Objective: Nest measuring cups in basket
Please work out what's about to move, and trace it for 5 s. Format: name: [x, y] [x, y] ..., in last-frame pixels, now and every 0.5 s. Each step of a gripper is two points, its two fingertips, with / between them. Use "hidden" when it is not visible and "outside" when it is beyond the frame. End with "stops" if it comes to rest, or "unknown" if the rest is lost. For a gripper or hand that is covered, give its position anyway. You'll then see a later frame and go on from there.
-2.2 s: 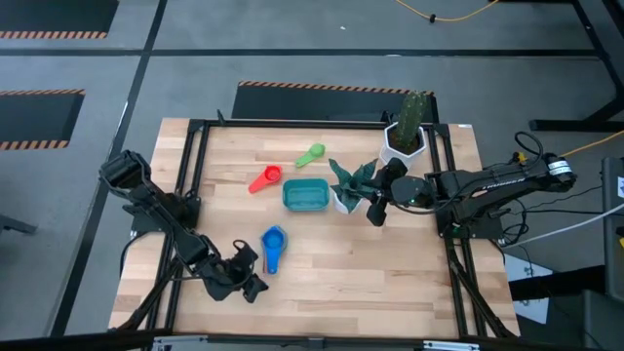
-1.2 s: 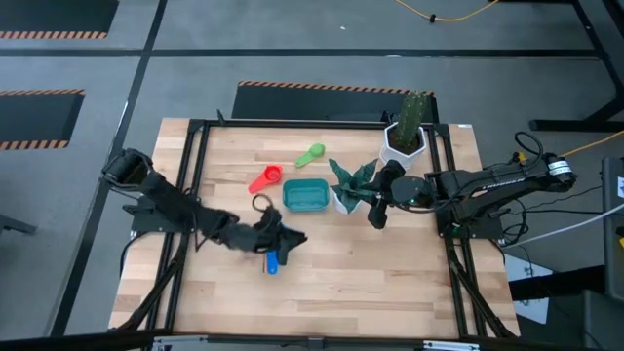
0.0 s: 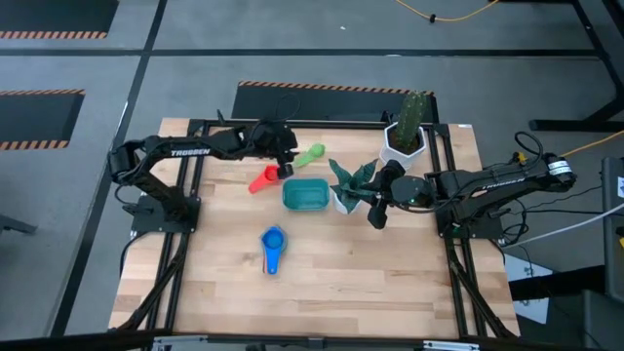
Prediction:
red measuring cup: [266, 177] [266, 177] [266, 177] [266, 179] [265, 180] [268, 180] [274, 195] [281, 220] [279, 251] stops
robot's left gripper: [299, 148]/[300, 153] [275, 159]/[275, 164] [275, 162]/[275, 167] [276, 164]/[276, 169] [275, 168]/[275, 173] [275, 169]/[275, 170] [277, 165]/[277, 165] [282, 201]/[282, 201] [273, 237]/[274, 237] [271, 239]/[271, 240] [268, 235]/[269, 236]
robot's right gripper: [358, 196]/[361, 188] [358, 196]/[361, 188] [358, 196]/[361, 188] [358, 196]/[361, 188] [358, 196]/[361, 188] [358, 196]/[362, 188] [365, 195]/[368, 187] [371, 192]/[374, 185] [370, 193]/[373, 185] [366, 196]/[369, 189] [366, 196]/[369, 189]

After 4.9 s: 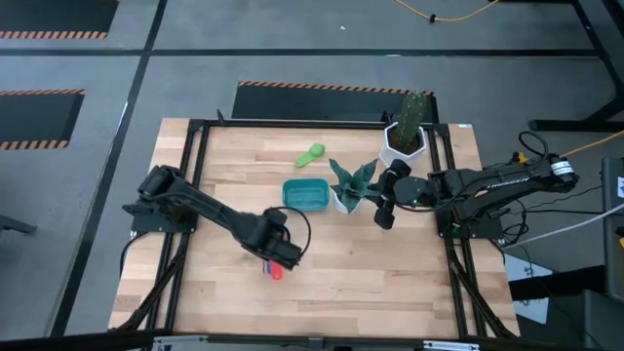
robot's left gripper: [268, 236]/[268, 236] [266, 231]/[266, 232] [262, 231]/[263, 232] [261, 227]/[266, 231] [265, 221]/[271, 227] [290, 174]/[294, 181] [285, 149]/[293, 158] [290, 135]/[302, 145] [290, 141]/[302, 150] [295, 152]/[306, 161] [297, 155]/[307, 163]

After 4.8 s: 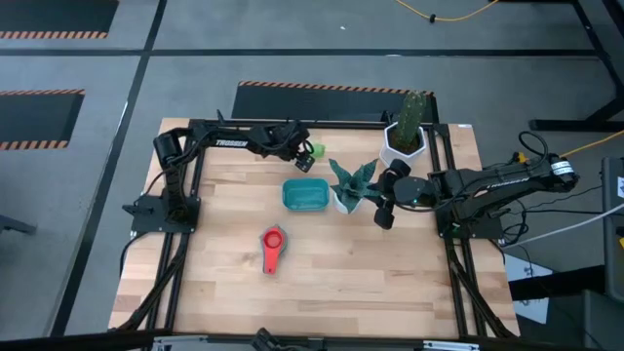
green measuring cup: [311, 154] [311, 154] [311, 154] [311, 154] [311, 154] [310, 151] [310, 149] [310, 157] [313, 182] [315, 197] [316, 197]
robot's left gripper: [296, 151]/[307, 158] [297, 161]/[307, 169] [296, 160]/[306, 169] [297, 161]/[306, 169] [298, 163]/[304, 168] [299, 162]/[304, 167] [299, 152]/[304, 156] [295, 164]/[299, 169] [293, 194]/[293, 200] [297, 204]/[297, 210] [297, 203]/[297, 209]
robot's right gripper: [366, 196]/[369, 188] [362, 194]/[365, 186] [362, 187]/[365, 179] [362, 187]/[365, 179] [362, 187]/[365, 179] [362, 187]/[365, 179] [362, 187]/[365, 179] [354, 187]/[356, 179] [347, 181]/[349, 171] [346, 195]/[345, 185] [345, 209]/[345, 198]

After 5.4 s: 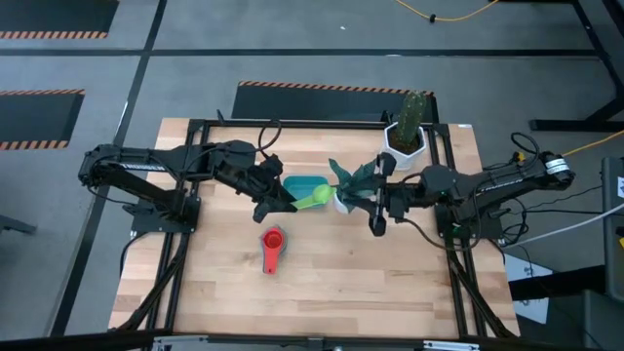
robot's left gripper: [297, 203]/[297, 209] [297, 203]/[297, 209] [297, 203]/[297, 209] [297, 203]/[297, 209] [298, 202]/[298, 208] [297, 201]/[298, 207] [295, 200]/[296, 207] [296, 195]/[297, 202] [295, 194]/[297, 200] stops
robot's right gripper: [343, 200]/[344, 189] [337, 196]/[337, 186] [333, 196]/[333, 186] [333, 193]/[333, 187] [333, 193]/[333, 188] [333, 192]/[333, 191] [333, 196]/[333, 195] [336, 203]/[335, 202] [336, 197]/[336, 196] stops

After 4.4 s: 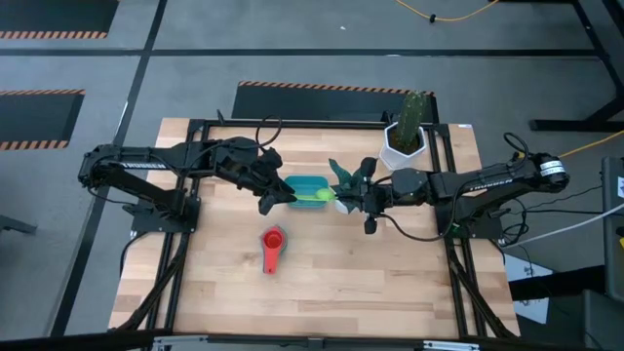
green measuring cup: [317, 196] [316, 194] [316, 193] [314, 193] [313, 192] [313, 191] [313, 190] [313, 190] [301, 194] [279, 212] [274, 239]
robot's left gripper: [295, 192]/[297, 199] [296, 189]/[298, 196] [296, 187]/[297, 195] [297, 187]/[297, 197] [297, 187]/[298, 197] [298, 187]/[298, 197] [297, 188]/[298, 194] [298, 192]/[298, 193] [292, 194]/[292, 194] [265, 220]/[265, 220] [266, 253]/[266, 253]
robot's right gripper: [336, 197]/[336, 196] [335, 195]/[335, 194] [336, 196]/[335, 195] [336, 196]/[336, 195] [335, 195]/[335, 194] [335, 194]/[335, 193] [335, 194]/[335, 193] [335, 194]/[335, 193] [341, 194]/[342, 181] [362, 187]/[363, 173] [362, 196]/[361, 183]

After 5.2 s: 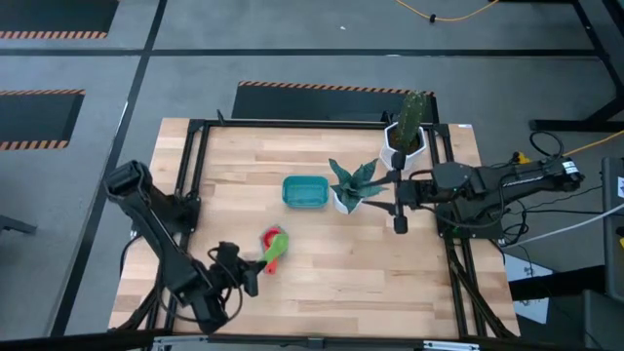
robot's left gripper: [267, 261]/[267, 261] [264, 260]/[264, 260] [265, 257]/[265, 258] [263, 260]/[264, 261] [264, 258]/[268, 260] [265, 259]/[270, 261] [265, 260]/[271, 262] [256, 249]/[263, 252] [226, 217]/[231, 222] [222, 213]/[230, 220] [221, 215]/[231, 223]

